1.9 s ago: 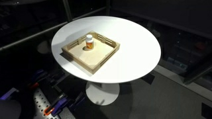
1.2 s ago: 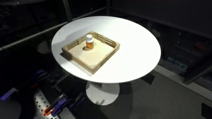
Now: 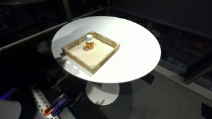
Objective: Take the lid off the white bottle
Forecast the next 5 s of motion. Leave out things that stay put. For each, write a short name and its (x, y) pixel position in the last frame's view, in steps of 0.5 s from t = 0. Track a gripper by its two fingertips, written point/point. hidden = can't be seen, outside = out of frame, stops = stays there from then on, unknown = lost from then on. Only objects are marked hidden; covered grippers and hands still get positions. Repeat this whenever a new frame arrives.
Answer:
gripper: (99, 7)/(85, 4) (98, 21)/(86, 18) (96, 32)/(86, 27) (95, 37)/(86, 32) (94, 38)/(85, 33) (93, 38)/(86, 34) (93, 38)/(86, 34) (93, 38)/(86, 34) (93, 38)/(86, 34) (93, 38)/(85, 33) (93, 36)/(84, 31)

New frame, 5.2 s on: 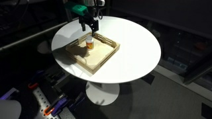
white bottle lid: (89, 37) (89, 37) (89, 37) (90, 37) (90, 37) (90, 36) (92, 35) (95, 33) (100, 39) (101, 52) (102, 54)
gripper: (93, 36)/(84, 32) (94, 39)/(85, 35) (94, 40)/(87, 37) (93, 40)/(88, 37) (93, 39)/(89, 37) (93, 38)/(89, 36) (93, 37)/(89, 34) (97, 35)/(93, 33) (103, 42)/(99, 39) (104, 49)/(99, 45) (105, 45)/(97, 40)

